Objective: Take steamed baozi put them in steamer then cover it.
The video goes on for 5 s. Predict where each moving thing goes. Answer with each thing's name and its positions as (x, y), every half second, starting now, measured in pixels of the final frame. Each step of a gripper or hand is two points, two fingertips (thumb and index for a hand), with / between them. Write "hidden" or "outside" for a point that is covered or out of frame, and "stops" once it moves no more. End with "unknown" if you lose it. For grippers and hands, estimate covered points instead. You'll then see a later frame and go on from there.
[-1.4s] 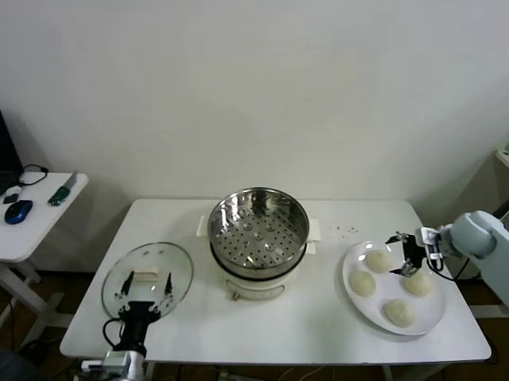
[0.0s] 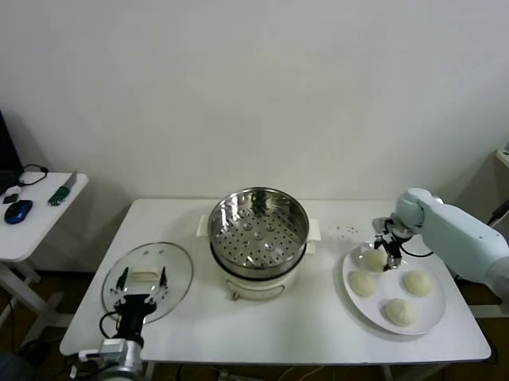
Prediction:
white baozi: (376, 260) (348, 235) (320, 209) (292, 183) (270, 204) (258, 217) stops
robot's left gripper: (126, 267)/(162, 266) (125, 268)/(161, 267) (126, 271)/(162, 270) (124, 275)/(160, 273) (120, 276)/(157, 275) (116, 276)/(152, 275) (116, 275)/(153, 274) (116, 274)/(153, 273) (115, 274)/(152, 274) (115, 278)/(152, 277) (114, 280)/(151, 279)
robot's right gripper: (378, 250)/(387, 271) (368, 233)/(379, 252) (333, 179)/(351, 195) (276, 181)/(299, 189) (252, 206)/(275, 209) (247, 215)/(274, 218) (252, 193)/(280, 199) (316, 188)/(336, 210) (361, 239)/(374, 266) (367, 267)/(377, 294) (362, 274)/(370, 299)

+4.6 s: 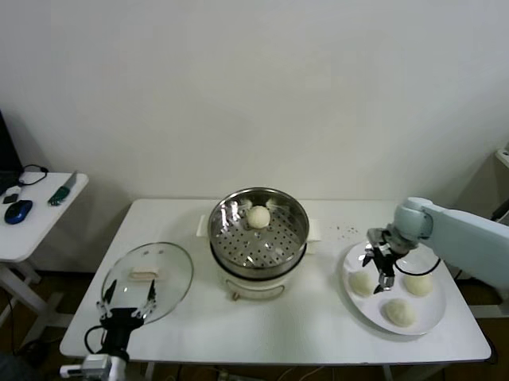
white baozi: (362, 283) (362, 282) (361, 269) (343, 228) (299, 198) (247, 207) (236, 232) (234, 239) stops
robot's left gripper: (115, 279)/(152, 278) (114, 280)/(151, 279) (115, 280)/(152, 280) (125, 279)/(161, 279) (135, 281)/(172, 283) (136, 280)/(172, 282) (136, 283)/(172, 285) (135, 282)/(171, 284) (130, 279)/(166, 280) (127, 280)/(164, 280) (127, 283)/(164, 283)
robot's right gripper: (365, 269)/(375, 296) (362, 274)/(370, 298) (362, 267)/(369, 289) (345, 208)/(350, 230) (287, 182)/(290, 204) (247, 203)/(250, 225) (237, 225)/(241, 248) (241, 221)/(247, 246) (293, 208)/(302, 234) (359, 242)/(371, 270) (394, 286)/(407, 317)

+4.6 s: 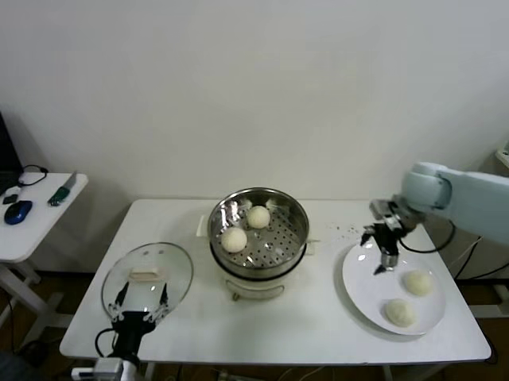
white baozi: (399, 313) (399, 313) (397, 307) (385, 279) (374, 250) (329, 227) (284, 227) (263, 251) (261, 255) stops
human hand: outside outside outside outside (8, 203)/(27, 196) (4, 204)/(18, 197) (2, 203)/(14, 197) (4, 202)/(18, 196) stops
robot's right gripper: (370, 252)/(382, 281) (396, 291)/(410, 322) (399, 299)/(412, 329) (397, 298)/(409, 323) (372, 245)/(390, 266) (318, 202)/(343, 214) (269, 226)/(295, 228) (251, 251)/(278, 249) (250, 256)/(280, 254) (254, 233)/(284, 234) (305, 199)/(325, 221)

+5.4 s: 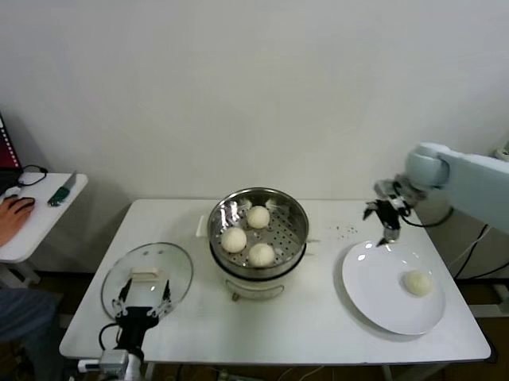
white baozi: (418, 283) (418, 283) (416, 283) (414, 283) (409, 270) (396, 256) (345, 235) (295, 214) (282, 224) (281, 231) (282, 232)
robot's left gripper: (130, 278)/(167, 279) (128, 279)/(164, 280) (129, 280)/(165, 280) (130, 279)/(166, 280) (131, 279)/(167, 280) (137, 275)/(173, 277) (150, 278)/(186, 280) (157, 276)/(192, 279) (152, 277)/(188, 280) (150, 272)/(185, 275) (146, 269)/(181, 272)
robot's right gripper: (371, 224)/(383, 251) (411, 259)/(422, 286) (419, 268)/(429, 296) (415, 270)/(425, 295) (415, 270)/(424, 292) (397, 238)/(403, 259) (338, 184)/(342, 205) (290, 195)/(295, 215) (283, 215)/(289, 235) (284, 216)/(291, 239) (283, 203)/(290, 227)

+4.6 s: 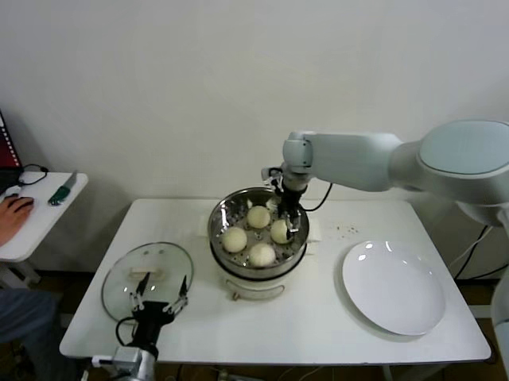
round glass lid: (147, 283) (147, 283) (147, 283) (147, 283) (147, 283) (147, 283) (147, 283) (147, 283) (148, 283) (150, 283) (134, 273)
robot's left gripper: (148, 272)/(184, 275) (144, 268)/(180, 271) (141, 263)/(177, 265) (132, 265)/(169, 270) (125, 271)/(155, 286) (131, 258)/(145, 279) (142, 253)/(149, 274) (144, 249)/(148, 269) (143, 243)/(147, 262) (149, 250)/(151, 257) (145, 247)/(145, 249)
robot's right gripper: (283, 215)/(291, 238) (284, 199)/(290, 224) (285, 188)/(284, 217) (302, 176)/(287, 203) (344, 190)/(318, 206) (379, 222)/(350, 231) (387, 238)/(358, 245) (387, 244)/(358, 251) (381, 252)/(353, 259) (377, 256)/(348, 264) (379, 258)/(350, 266)

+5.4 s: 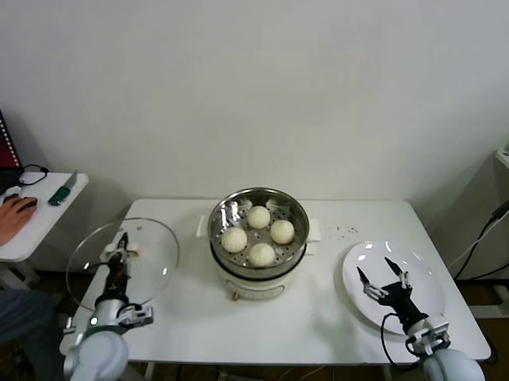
round glass lid: (122, 266) (141, 243) (190, 228) (237, 224) (256, 226) stops
robot's left gripper: (127, 234)/(128, 236) (131, 206)/(132, 208) (188, 195)/(188, 197) (239, 187)/(240, 190) (259, 191)/(259, 194) (263, 193)/(263, 196) (261, 195)/(261, 197) (262, 196)/(262, 200) (263, 191)/(264, 208) (245, 189)/(249, 213) (183, 194)/(205, 215)
robot's right gripper: (385, 259)/(357, 267) (382, 258)/(355, 267) (388, 260)/(360, 269) (397, 262)/(369, 271) (400, 263)/(371, 272) (398, 265)/(369, 273) (395, 264)/(367, 273) (395, 264)/(366, 273) (394, 261)/(366, 269) (393, 258)/(365, 266) (397, 252)/(369, 261)

